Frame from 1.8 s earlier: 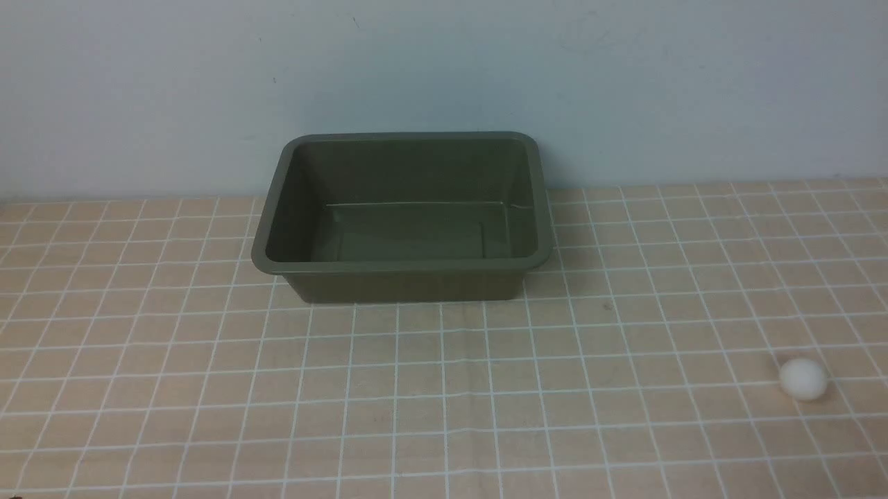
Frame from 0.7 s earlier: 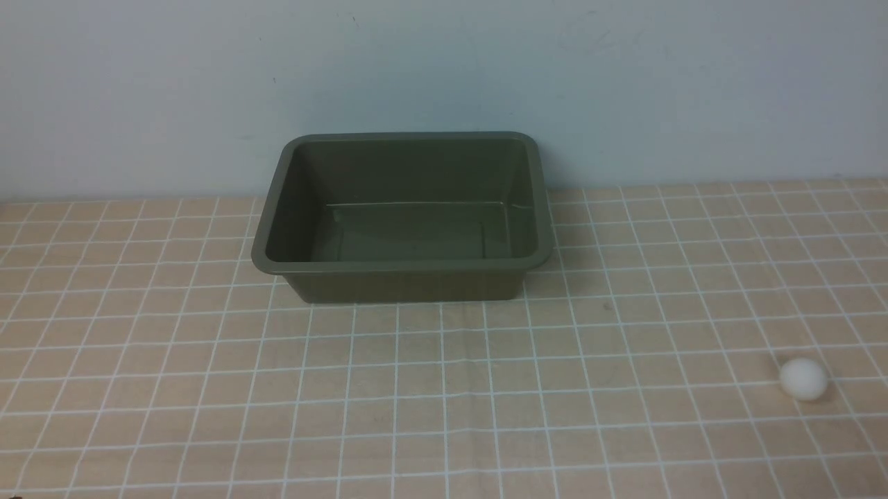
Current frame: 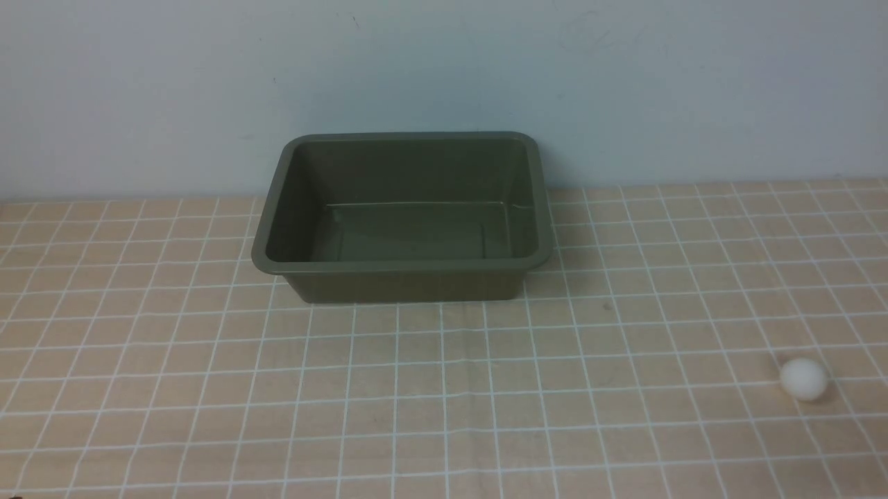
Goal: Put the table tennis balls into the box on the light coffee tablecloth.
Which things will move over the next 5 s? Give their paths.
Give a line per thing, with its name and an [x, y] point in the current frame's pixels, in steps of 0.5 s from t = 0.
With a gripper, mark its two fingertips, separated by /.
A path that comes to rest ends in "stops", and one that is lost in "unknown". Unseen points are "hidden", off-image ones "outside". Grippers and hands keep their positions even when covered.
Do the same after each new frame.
robot's right gripper: outside outside outside outside outside outside outside outside [887, 209]/outside [811, 303]/[868, 298] [792, 347]/[845, 342]

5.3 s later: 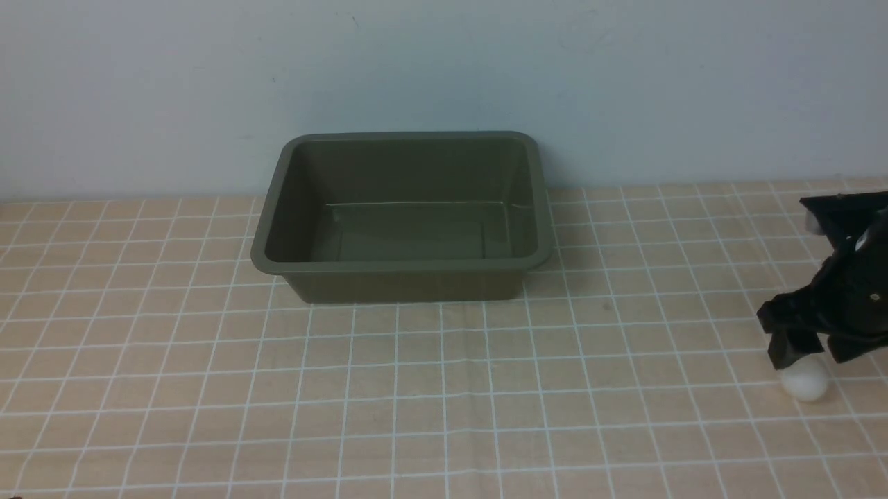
white table tennis ball: [803, 380] [803, 380] [803, 380] [673, 282] [542, 183] [503, 185] [489, 251] hidden [445, 273] [422, 272] [418, 270]
robot's right gripper: [785, 358]/[836, 354] [779, 382]/[829, 377] [785, 385]/[823, 381] [738, 280]/[775, 281] [515, 142]/[549, 135] [483, 199]/[514, 191] [477, 211]/[514, 202] [497, 88]/[537, 76] outside outside outside

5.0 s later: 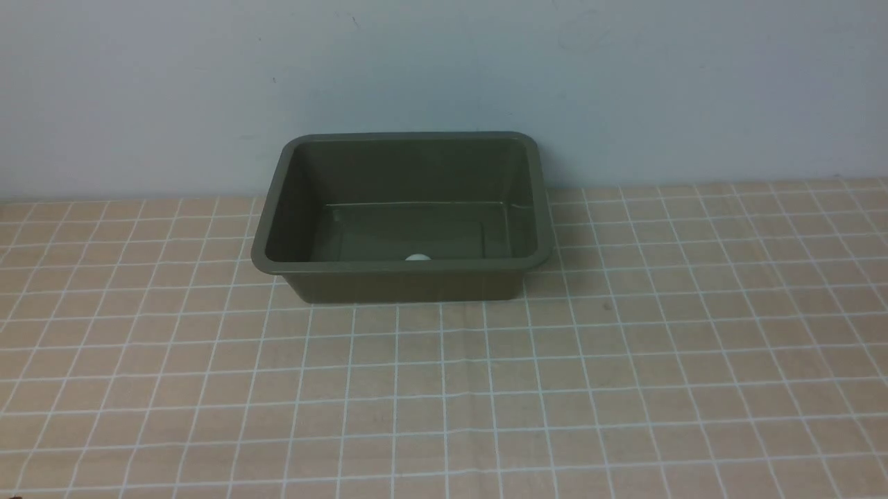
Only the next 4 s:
white table tennis ball: [418, 270] [425, 270] [434, 270] stops

